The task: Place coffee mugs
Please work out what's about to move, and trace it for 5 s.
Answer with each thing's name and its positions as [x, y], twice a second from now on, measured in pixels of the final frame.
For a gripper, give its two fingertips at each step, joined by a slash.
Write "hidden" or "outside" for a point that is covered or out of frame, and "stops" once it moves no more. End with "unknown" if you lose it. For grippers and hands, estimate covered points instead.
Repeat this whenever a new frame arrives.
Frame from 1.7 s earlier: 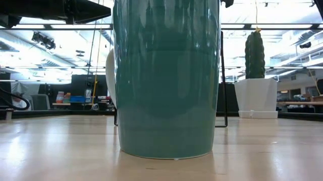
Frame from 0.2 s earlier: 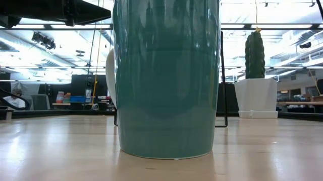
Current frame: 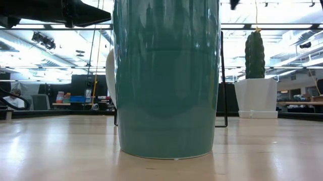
yellow faceted mug: hidden hidden hidden hidden hidden [281, 28] [245, 21] [201, 13] hidden hidden hidden
robot's left gripper: [117, 10]/[117, 8] [117, 12]/[117, 10] [117, 16]/[116, 13] [117, 17]/[116, 14] [117, 17]/[116, 14] stops
robot's right gripper: outside/[237, 10] outside outside outside outside [295, 35]/[294, 36] [227, 17]/[228, 19] [199, 9]/[199, 11] [200, 25]/[200, 26] [198, 24]/[199, 28] [194, 19]/[195, 26]

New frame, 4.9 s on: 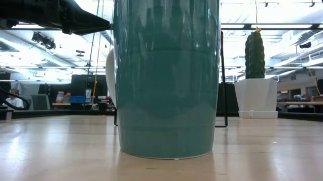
robot's left gripper: [116, 19]/[116, 16] [116, 19]/[116, 17] [117, 18]/[115, 14] outside outside outside [158, 1]/outside outside outside outside [143, 22]/[119, 17]
robot's right gripper: [195, 20]/[196, 26] [193, 4]/[194, 12] [209, 1]/[211, 5] outside/[244, 2] [255, 26]/[249, 27] [250, 38]/[246, 39] [236, 27]/[232, 30] [230, 34]/[228, 35] [229, 33]/[227, 36] [236, 30]/[232, 36] [238, 31]/[234, 36]

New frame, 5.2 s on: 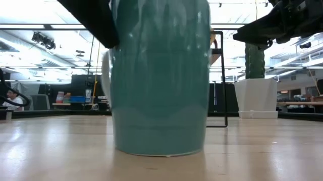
green mug with white handle: [159, 71] [135, 53] [138, 16] [145, 6] [146, 16] [146, 19] [139, 28] [144, 29] [146, 32] stops
robot's left gripper: [145, 40]/[124, 38] [129, 16]/[125, 14] outside outside outside outside [139, 12]/[138, 10] [144, 13]/[143, 12] [150, 18]/[148, 16] [155, 19]/[151, 15] [164, 17]/[160, 13]

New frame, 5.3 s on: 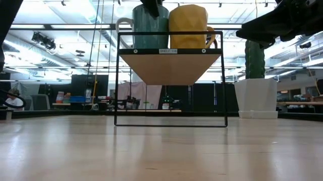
yellow faceted mug: [189, 32] [190, 31] [191, 31] [192, 30] [192, 30] [192, 30] [192, 29] [192, 29] [191, 32] [192, 34] [197, 31]
robot's left gripper: [165, 16]/[161, 12] [168, 15]/[165, 11] [168, 15]/[165, 11] [170, 15]/[166, 11] [171, 14]/[168, 10] [162, 18]/[159, 14] [162, 17]/[159, 13] [160, 18]/[156, 14] [157, 19]/[154, 14] [155, 19]/[151, 14] [154, 18]/[150, 14]
robot's right gripper: [241, 28]/[236, 34] [228, 33]/[225, 38] [220, 40]/[216, 44] [222, 33]/[216, 38] [225, 29]/[218, 35] [221, 30]/[216, 36] [221, 29]/[217, 33] [218, 31]/[216, 34] [217, 31]/[216, 33] [216, 37]/[215, 39] [218, 34]/[217, 37]

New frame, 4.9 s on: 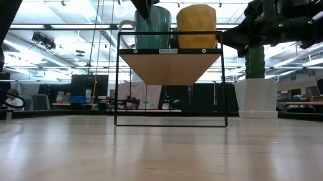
yellow faceted mug: [196, 31] [199, 30] [197, 28] [191, 29] [187, 30] stops
robot's left gripper: [154, 18]/[150, 14] [154, 19]/[150, 14] [154, 19]/[150, 14] [154, 19]/[150, 14] [153, 19]/[150, 14] [153, 16]/[149, 11] [154, 17]/[150, 12] outside outside [178, 8]/[169, 9] [181, 17]/[175, 19]
robot's right gripper: [217, 36]/[216, 38] [218, 35]/[218, 37] [218, 32]/[218, 34] [216, 32]/[215, 34] [220, 25]/[215, 32] [223, 22]/[216, 32] [222, 23]/[215, 33] [224, 24]/[218, 33] [224, 27]/[219, 36] stops

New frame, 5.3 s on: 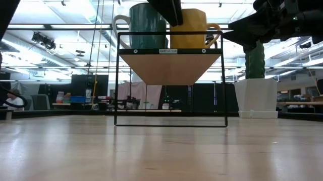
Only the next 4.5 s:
robot's left gripper: [182, 20]/[177, 22] [186, 21]/[182, 23] outside outside [120, 19]/[115, 18] [128, 27]/[126, 30] [123, 11]/[120, 12] [126, 8]/[125, 6] [133, 16]/[131, 11] [131, 19]/[130, 14]

